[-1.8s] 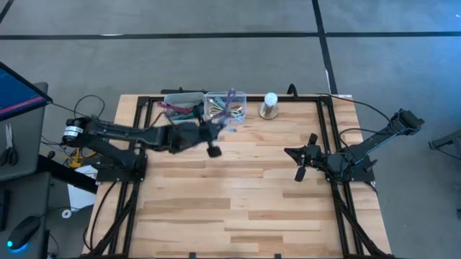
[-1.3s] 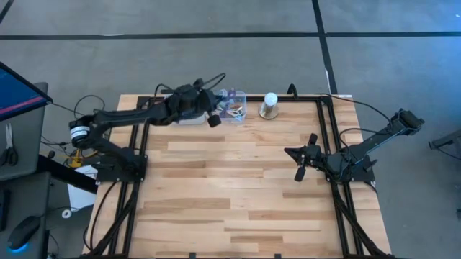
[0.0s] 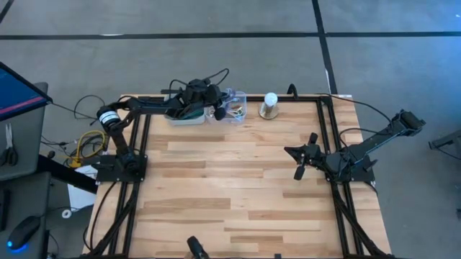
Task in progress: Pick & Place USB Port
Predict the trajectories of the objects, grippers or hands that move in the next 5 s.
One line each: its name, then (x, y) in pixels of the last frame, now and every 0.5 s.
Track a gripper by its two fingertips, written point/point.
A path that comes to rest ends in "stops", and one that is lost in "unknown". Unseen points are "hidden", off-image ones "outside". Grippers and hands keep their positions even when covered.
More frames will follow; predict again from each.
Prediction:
robot's left gripper: (229, 95)/(229, 96) (228, 89)/(231, 95) (218, 105)/(219, 110) (198, 136)/(198, 137) (184, 154)/(184, 154) (177, 158)/(177, 158) (179, 153)/(179, 153) (192, 145)/(192, 145) (201, 139)/(201, 139) (201, 139)/(202, 139) (190, 136)/(190, 137)
robot's right gripper: (284, 148)/(284, 148) (284, 148)/(284, 148) (286, 146)/(286, 146) (301, 144)/(301, 144) (309, 148)/(309, 148) (310, 161)/(310, 161) (305, 150)/(305, 150) (311, 151)/(311, 151) (304, 149)/(304, 149) stops

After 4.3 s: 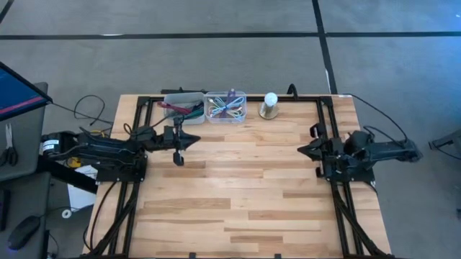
robot's left gripper: (201, 138)/(201, 138) (199, 141)/(199, 141) (182, 131)/(182, 132) (176, 132)/(176, 132) (177, 141)/(177, 141) (174, 138)/(174, 138) (169, 141)/(169, 141) (178, 145)/(178, 145) (182, 149)/(182, 149) stops
robot's right gripper: (299, 149)/(299, 149) (298, 149)/(298, 149) (304, 146)/(304, 146) (304, 145)/(304, 145) (304, 144)/(304, 144) (305, 144)/(305, 144) (305, 144)/(305, 144) (301, 147)/(301, 147) (301, 149)/(301, 149) (293, 151)/(293, 151) (290, 154)/(290, 154)

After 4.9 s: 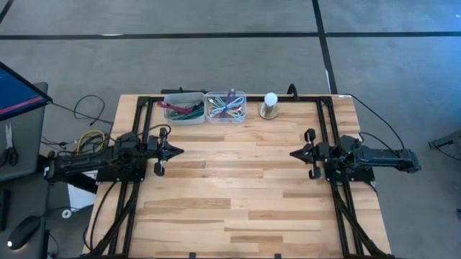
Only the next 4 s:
robot's left gripper: (184, 151)/(184, 151) (184, 151)/(184, 151) (184, 151)/(184, 151) (182, 165)/(182, 165) stops

